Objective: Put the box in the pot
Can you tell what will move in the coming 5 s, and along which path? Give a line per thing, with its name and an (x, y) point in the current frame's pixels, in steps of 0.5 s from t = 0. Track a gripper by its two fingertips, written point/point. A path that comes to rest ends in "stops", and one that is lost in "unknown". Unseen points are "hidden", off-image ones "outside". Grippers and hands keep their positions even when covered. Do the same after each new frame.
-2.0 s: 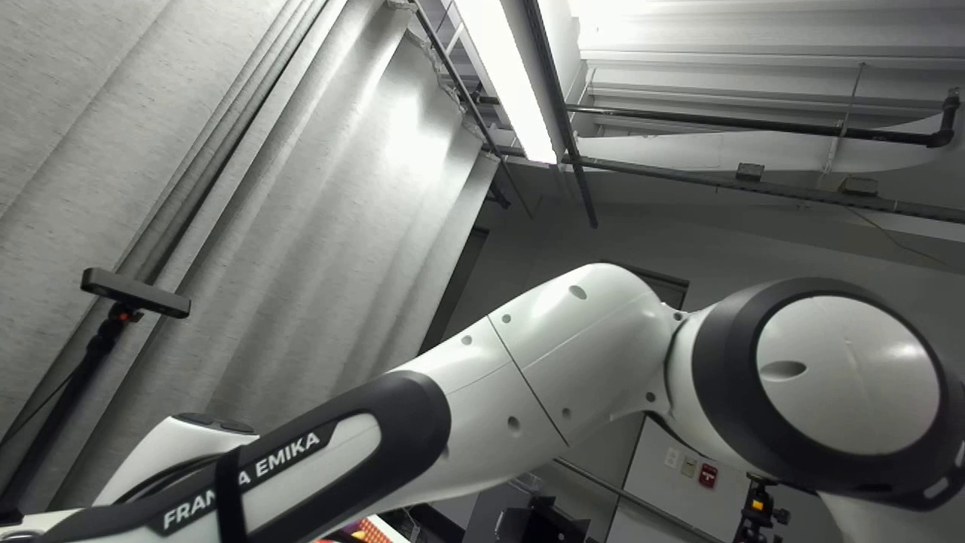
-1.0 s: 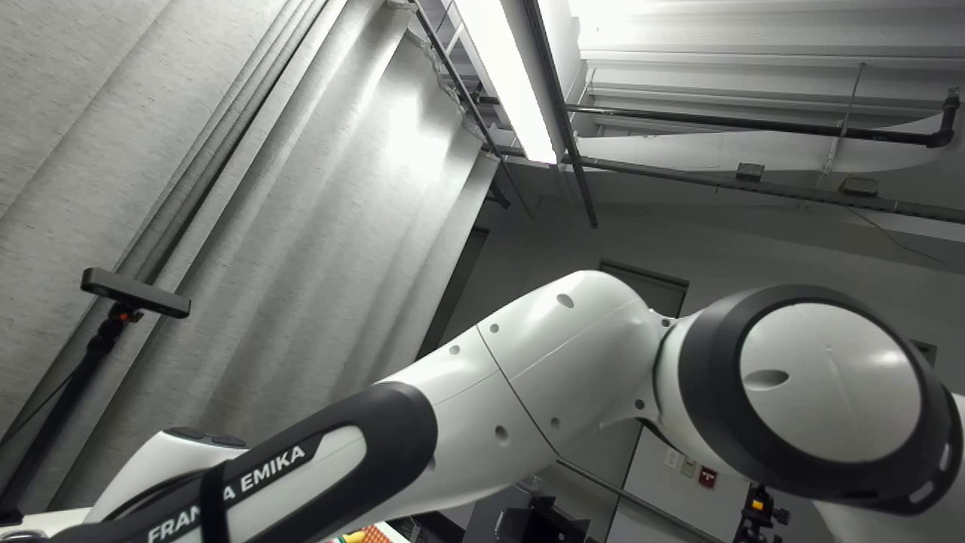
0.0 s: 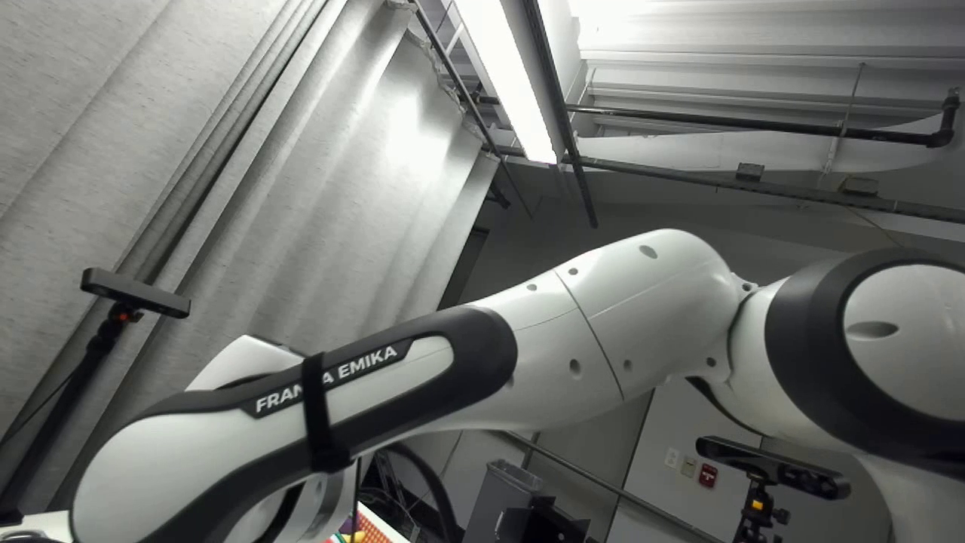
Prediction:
small brown box: hidden hidden (198, 519) (247, 500) (296, 480) (334, 466) (331, 481) (329, 500) (328, 517) (321, 531) (313, 538)
gripper: outside outside (224, 523)/(181, 505) (298, 471)/(267, 450) (339, 466)/(312, 446) (354, 470)/(328, 450) (350, 484)/(324, 465) (348, 503)/(322, 485) (349, 521)/(323, 505) (338, 540)/(311, 524) (330, 541)/(303, 528)

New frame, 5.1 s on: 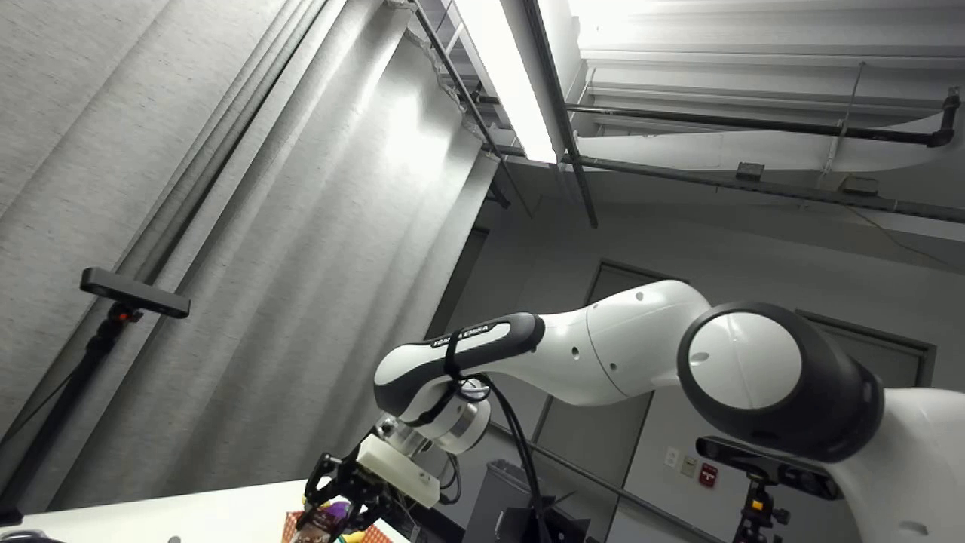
gripper: (329, 541)/(303, 528) (330, 540)/(304, 525) (333, 539)/(307, 526) (334, 541)/(302, 528) (341, 541)/(296, 522) outside/(291, 523) outside/(271, 531) outside outside outside outside

